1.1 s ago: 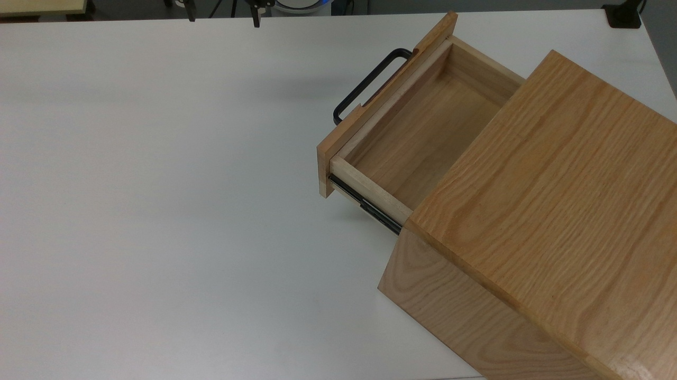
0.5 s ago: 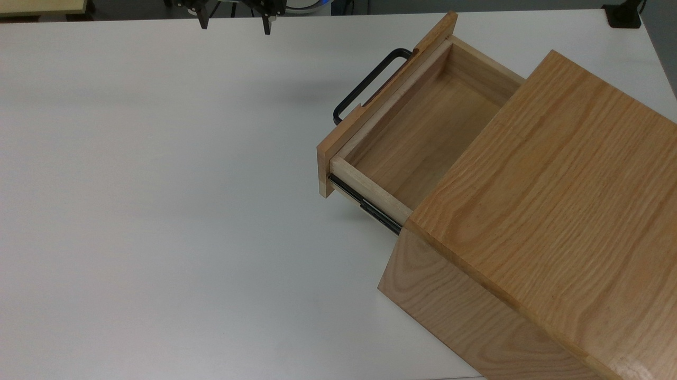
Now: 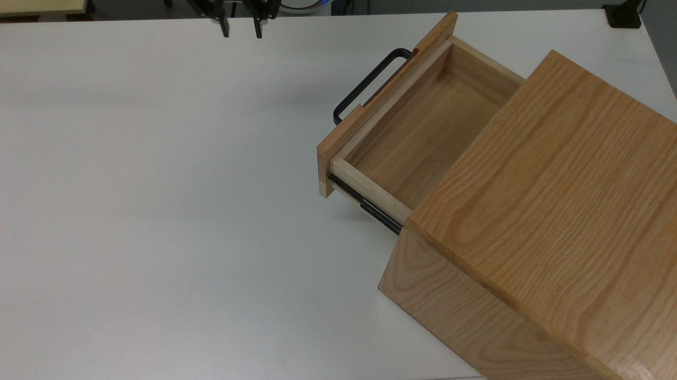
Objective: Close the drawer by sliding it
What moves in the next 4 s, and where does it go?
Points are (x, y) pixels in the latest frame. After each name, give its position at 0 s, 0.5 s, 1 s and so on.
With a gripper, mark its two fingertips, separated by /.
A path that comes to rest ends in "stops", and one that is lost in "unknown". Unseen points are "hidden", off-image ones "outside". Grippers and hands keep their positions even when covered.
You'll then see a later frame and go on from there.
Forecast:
wooden drawer with black handle: (425, 127) (425, 127) (425, 127) (439, 136) (482, 165) (514, 186) stops
gripper: (230, 37)/(261, 38) (292, 40)/(293, 40) (319, 59)/(320, 59) (355, 108)/(356, 108) (399, 147)/(399, 147) (429, 174)/(429, 174) (422, 177)/(422, 176) (306, 72)/(310, 71) (245, 40)/(281, 41)

